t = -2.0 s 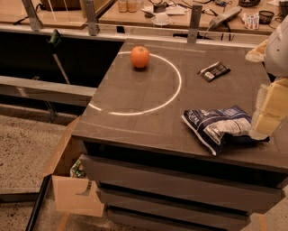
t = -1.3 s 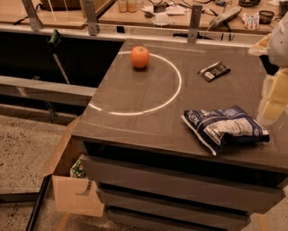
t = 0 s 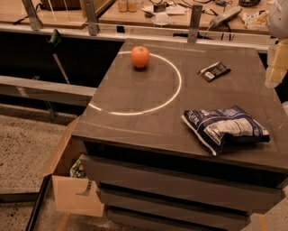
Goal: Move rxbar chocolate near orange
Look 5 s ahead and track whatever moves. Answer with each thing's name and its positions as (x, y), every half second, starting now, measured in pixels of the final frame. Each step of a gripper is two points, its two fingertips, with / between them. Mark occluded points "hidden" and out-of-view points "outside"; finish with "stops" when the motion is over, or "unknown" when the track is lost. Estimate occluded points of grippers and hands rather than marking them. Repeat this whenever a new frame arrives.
robot gripper with yellow fingers: (270, 85)/(247, 27) (270, 84)/(246, 29) (270, 86)/(241, 35) (265, 88)/(234, 39) (255, 88)/(226, 42) (248, 87)/(228, 39) (242, 87)/(225, 38) (238, 88)/(225, 40) (237, 91)/(227, 44) (227, 86)/(229, 43) (220, 74)/(233, 37)

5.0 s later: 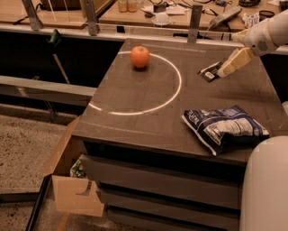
robot gripper with yellow fingers: (220, 74)/(233, 37) (226, 76)/(246, 46) (224, 80)/(249, 49) (217, 82)/(246, 48) (214, 79)/(244, 48) (206, 78)/(238, 52) (202, 77)/(232, 56) (203, 76)/(227, 59) (203, 74)/(218, 63) (203, 73)/(214, 64) (199, 73)/(209, 64)

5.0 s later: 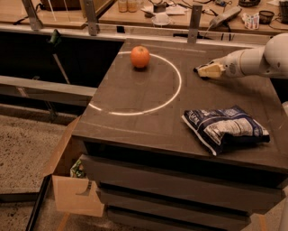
black RXBAR chocolate bar: (209, 70) (209, 70) (207, 70) (202, 69) (194, 66) (186, 63) (171, 63) (159, 65) (156, 65) (154, 66) (154, 67)
robot gripper with yellow fingers: (199, 73)/(209, 64) (199, 73)/(209, 64) (198, 73)/(207, 63) (193, 72)/(202, 62) (185, 69)/(194, 59) (177, 67)/(186, 56) (162, 67)/(171, 55) (150, 69)/(158, 57) (147, 69)/(154, 58) (146, 68)/(156, 56) (151, 66)/(166, 49)

